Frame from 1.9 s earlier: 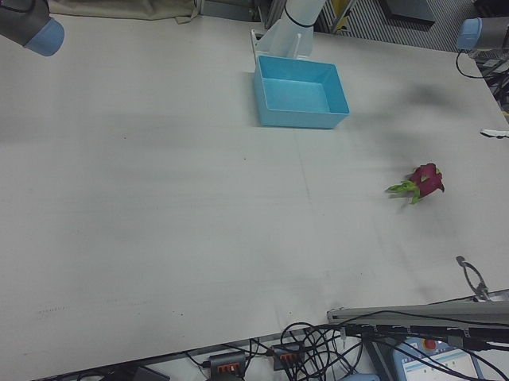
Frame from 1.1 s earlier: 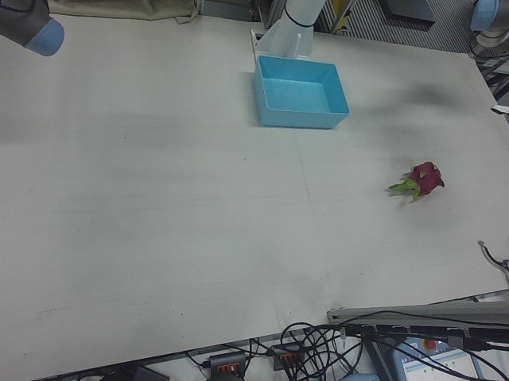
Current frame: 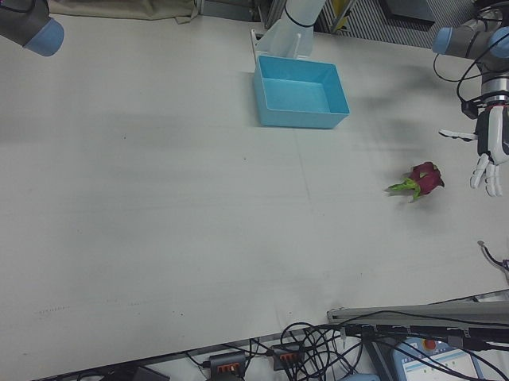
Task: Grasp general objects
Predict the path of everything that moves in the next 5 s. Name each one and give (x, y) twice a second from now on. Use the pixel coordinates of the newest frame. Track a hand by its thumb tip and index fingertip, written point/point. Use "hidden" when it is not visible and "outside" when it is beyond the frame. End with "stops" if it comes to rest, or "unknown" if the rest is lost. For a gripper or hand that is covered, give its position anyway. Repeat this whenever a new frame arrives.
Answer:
white five-fingered robot hand: (440, 133)/(473, 187) (423, 142)/(460, 195) (413, 147)/(450, 198) (407, 151)/(444, 198) (402, 154)/(439, 199) (401, 158)/(438, 202) (401, 159)/(437, 202) (400, 159)/(437, 202) (399, 160)/(435, 201) (398, 161)/(434, 200) (400, 164)/(432, 197)

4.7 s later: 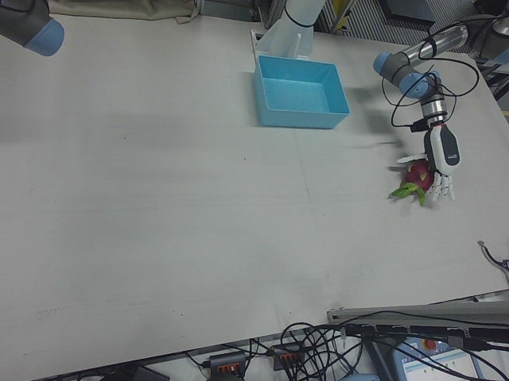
red dragon fruit with green leaves: (418, 179) (417, 178) (417, 177) (417, 175) (411, 161) (406, 146) (390, 126) (373, 105) (355, 77) (338, 36) (338, 10)
white five-fingered robot hand: (398, 161)/(433, 200) (402, 165)/(430, 196) (407, 169)/(427, 192) (411, 173)/(424, 187) (410, 158)/(420, 175) (409, 142)/(415, 164) (395, 118)/(396, 147) (377, 91)/(373, 129) (360, 59)/(347, 101) (343, 17)/(319, 59) (342, 0)/(317, 21)

